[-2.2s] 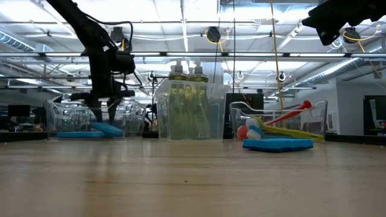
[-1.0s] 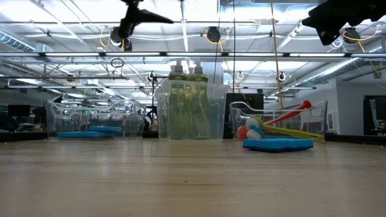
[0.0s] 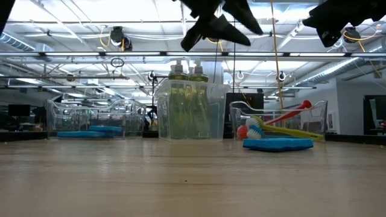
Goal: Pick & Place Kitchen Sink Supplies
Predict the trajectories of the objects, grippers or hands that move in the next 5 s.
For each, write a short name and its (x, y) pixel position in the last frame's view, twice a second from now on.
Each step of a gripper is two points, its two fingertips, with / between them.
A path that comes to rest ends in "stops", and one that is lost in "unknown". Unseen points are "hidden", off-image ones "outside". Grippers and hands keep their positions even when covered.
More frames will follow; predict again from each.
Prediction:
blue sponge: (278, 145) (278, 145) (278, 145) (278, 145) (279, 144) (276, 143) (265, 72) (237, 30) (228, 12) stops
robot's left gripper: (250, 40)/(259, 30) (222, 71)/(229, 65) (193, 48)/(200, 42) (156, 33)/(161, 26) (153, 18)/(157, 10) (158, 10)/(162, 2) (163, 2)/outside outside outside (220, 4)/outside (220, 10)/outside
robot's right gripper: (308, 17)/(303, 25) (323, 61)/(315, 66) (329, 91)/(310, 96) (306, 110)/(286, 110) (306, 144)/(287, 140) (299, 152)/(292, 150) (284, 85)/(284, 85) (236, 27)/(236, 27) (232, 22)/(232, 22) (235, 25)/(235, 25) (237, 29)/(237, 29)

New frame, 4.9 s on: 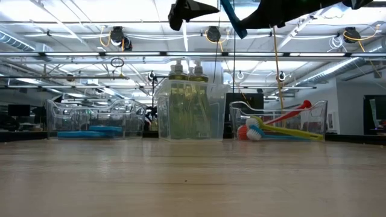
blue sponge: (231, 12) (231, 14) (230, 17) (221, 18) (189, 11) (157, 3) (127, 47) (118, 81) (119, 101) (122, 113) (123, 121)
robot's left gripper: (219, 8)/outside (222, 15)/outside (221, 22)/outside (225, 18)/(226, 15) (214, 6)/(215, 5) outside (125, 49)/(126, 49) (120, 77)/(120, 76) (125, 99)/(125, 98) (128, 110)/(128, 110) (123, 122)/(124, 121)
robot's right gripper: (237, 28)/(237, 28) (237, 30)/(237, 30) (235, 29)/(235, 29) (233, 28)/(233, 28) (243, 32)/(242, 34) (280, 62)/(277, 63) (286, 43)/(283, 46) (283, 36)/(281, 39) stops

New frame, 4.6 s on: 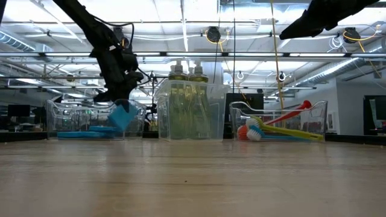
blue sponge: (123, 116) (123, 122) (123, 131) (122, 135) stops
robot's left gripper: (127, 112)/(128, 112) (123, 122)/(125, 121) (122, 116)/(130, 111) (125, 60)/(132, 50) (150, 6)/outside outside (98, 7)/outside (81, 26)/(68, 7) (84, 31)/(70, 15) (89, 56)/(77, 43) (91, 59)/(79, 48)
robot's right gripper: (282, 35)/(281, 38) (282, 35)/(281, 38) (282, 35)/(281, 38) (282, 35)/(281, 38) (282, 35)/(281, 38) (285, 29)/(284, 34) (302, 21)/(300, 27) (314, 32)/(309, 39) (319, 46)/(314, 53) (312, 69)/(308, 76) (311, 68)/(307, 74)

